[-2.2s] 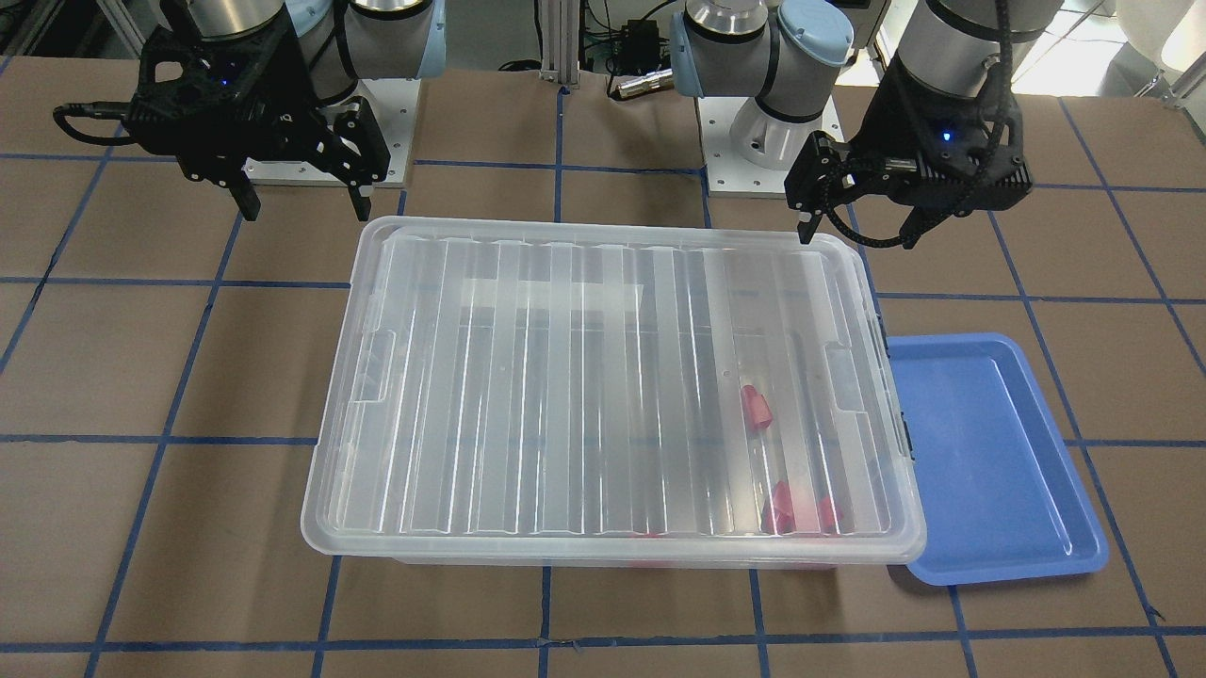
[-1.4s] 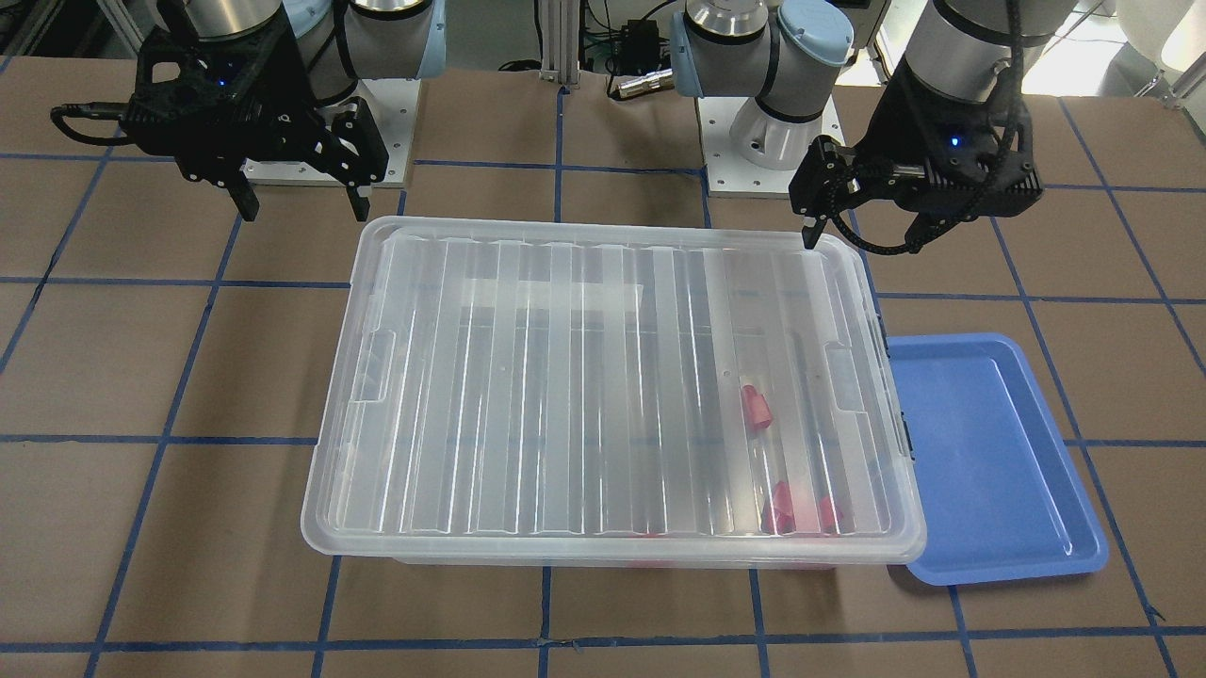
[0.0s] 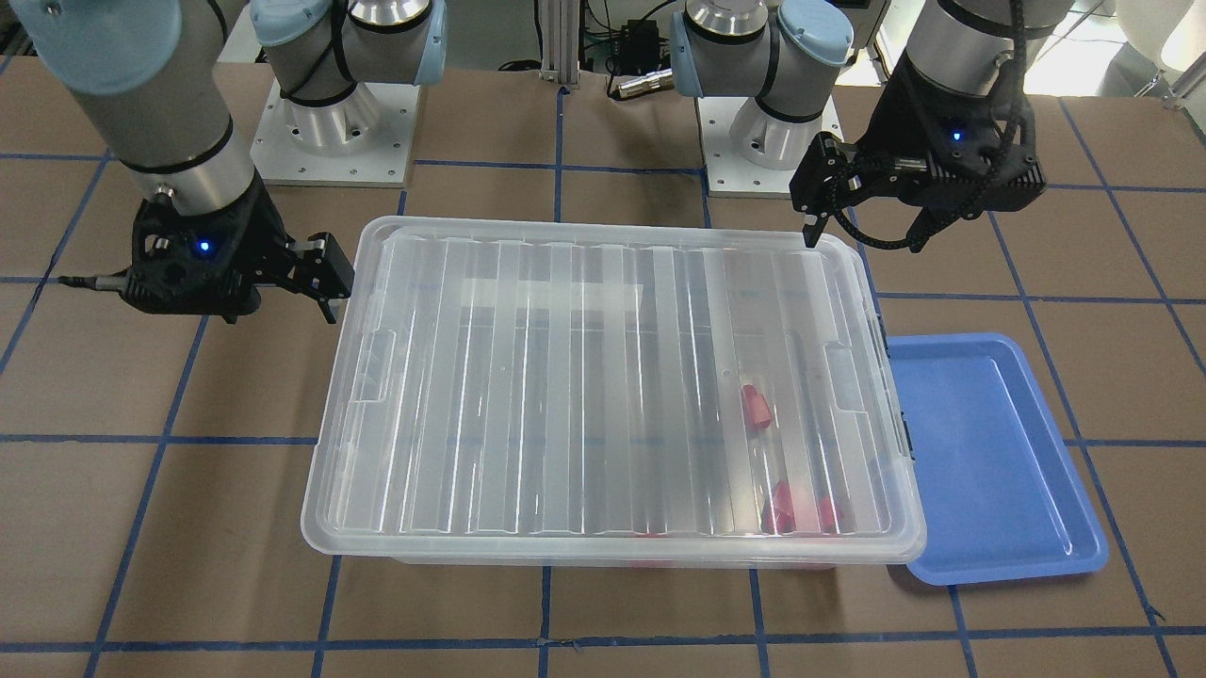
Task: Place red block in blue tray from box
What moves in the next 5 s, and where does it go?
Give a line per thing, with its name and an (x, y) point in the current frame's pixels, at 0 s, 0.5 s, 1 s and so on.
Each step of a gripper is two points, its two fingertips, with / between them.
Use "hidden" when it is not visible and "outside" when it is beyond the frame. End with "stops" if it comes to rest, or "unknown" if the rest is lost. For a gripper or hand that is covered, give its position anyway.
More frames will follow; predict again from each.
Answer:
clear plastic box lid: (612, 384) (603, 384) (593, 384) (578, 384) (545, 383) (512, 382) (477, 380) (443, 379) (433, 378) (426, 377) (420, 377)
robot's left gripper: (905, 247)/(810, 242) (909, 246)/(814, 242) (904, 246)/(810, 242) (905, 245)/(811, 241) (905, 245)/(811, 241) (906, 244)/(812, 241) (907, 244)/(812, 240) (906, 244)/(812, 240) (905, 245)/(811, 241) (896, 253)/(804, 250) (855, 291)/(776, 303)
robot's right gripper: (330, 310)/(239, 310) (359, 358)/(274, 360) (362, 367)/(278, 370) (322, 371)/(236, 369) (275, 374)/(186, 369) (238, 368)/(148, 361) (212, 366)/(122, 359) (182, 364)/(90, 359) (162, 358)/(69, 351) (162, 353)/(69, 346) (153, 351)/(59, 346)

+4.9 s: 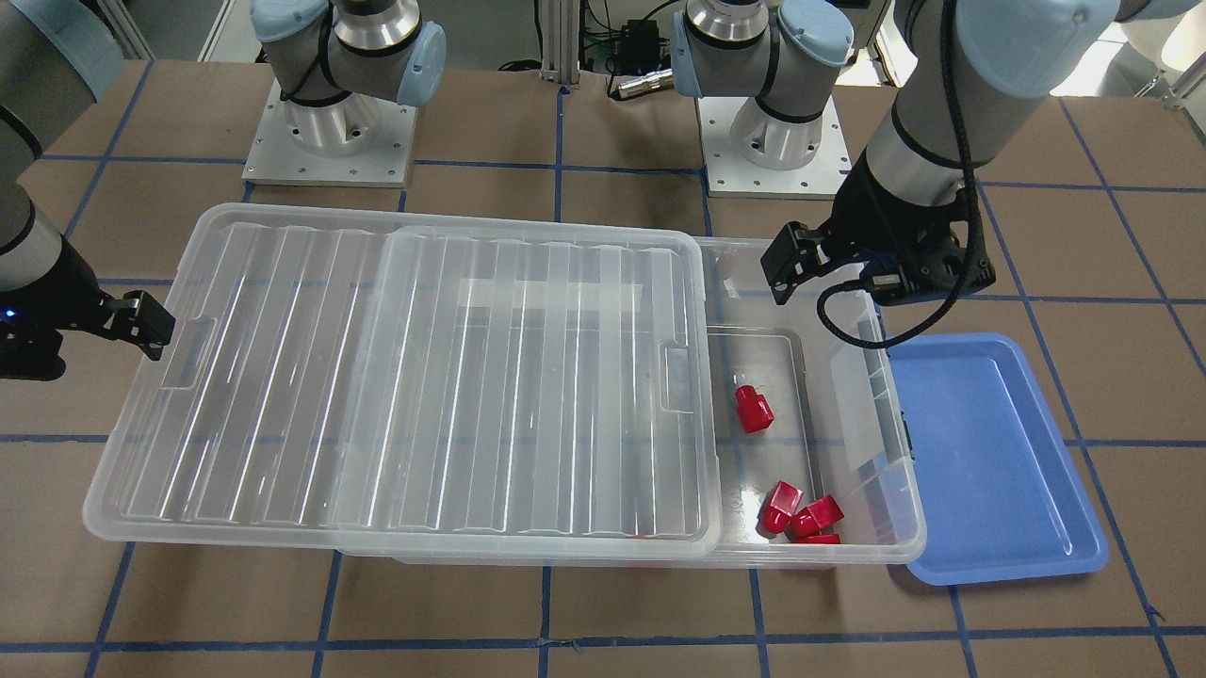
red block: (754, 409) (754, 409) (754, 409) (754, 409) (754, 409) (755, 411) (757, 413) (765, 417) (773, 421) (786, 406) (805, 386)
robot's left gripper: (861, 285)/(780, 296) (815, 334)/(748, 357) (795, 348)/(734, 374) (784, 366)/(726, 391) (779, 376)/(722, 401) (776, 384)/(721, 408) (771, 396)/(721, 418) (763, 408)/(727, 420) (778, 417)/(756, 423) (793, 407)/(770, 414) (808, 380)/(783, 387)
robot's right gripper: (155, 351)/(62, 346) (139, 347)/(44, 340) (167, 293)/(63, 287) (308, 232)/(208, 222) (326, 227)/(227, 218) (327, 226)/(228, 217) (327, 226)/(229, 217) (327, 226)/(229, 217) (329, 226)/(231, 217) (341, 226)/(244, 220) (338, 225)/(241, 220)

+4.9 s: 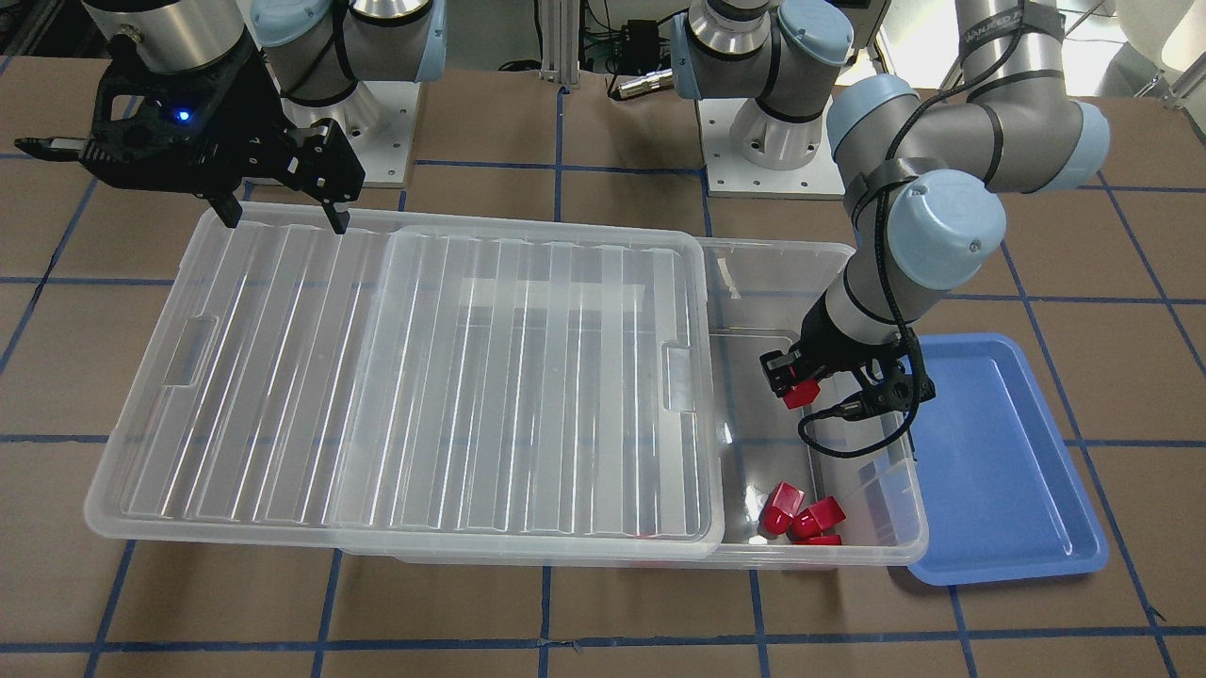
clear plastic box lid: (420, 377) (420, 377) (420, 377) (420, 377) (420, 377) (420, 377) (420, 377) (433, 377) (463, 379) (505, 381) (558, 383)
red block: (799, 388) (852, 373) (927, 401) (1005, 434) (995, 440) (984, 446) stops
robot's left gripper: (803, 383)/(778, 390) (869, 367)/(841, 372) (997, 390)/(969, 390) (1007, 431)/(983, 429) (994, 444)/(972, 443) (1026, 438)/(967, 435) (1019, 367)/(939, 364) (884, 281)/(791, 266) (879, 254)/(788, 244) (900, 256)/(809, 251) (904, 257)/(813, 252)
robot's right gripper: (339, 225)/(241, 220) (339, 225)/(240, 221) (336, 226)/(237, 222) (335, 225)/(236, 222) (314, 231)/(214, 228) (160, 249)/(57, 247) (114, 281)/(19, 278) (150, 307)/(63, 305) (175, 319)/(90, 319) (255, 327)/(171, 327) (319, 333)/(237, 333)

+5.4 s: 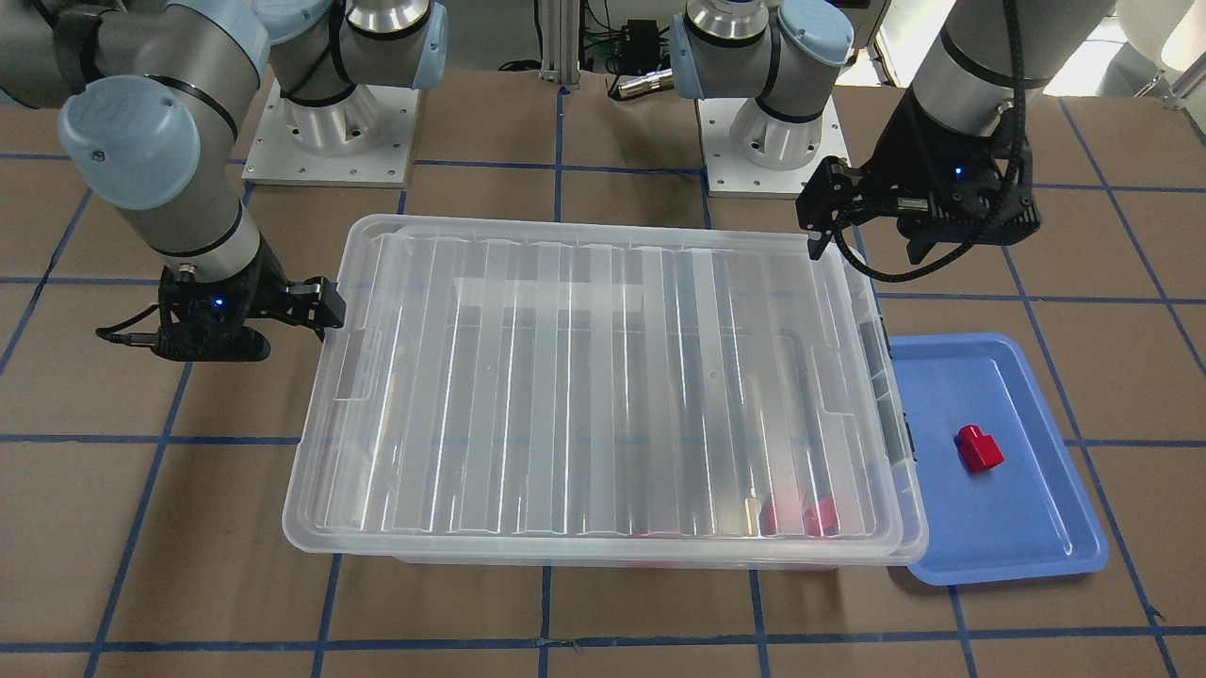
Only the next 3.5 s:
robot's right gripper: (324, 335)/(242, 335) (307, 299)/(217, 300) (333, 222)/(236, 226) (356, 205)/(258, 208) (350, 201)/(250, 204) stops

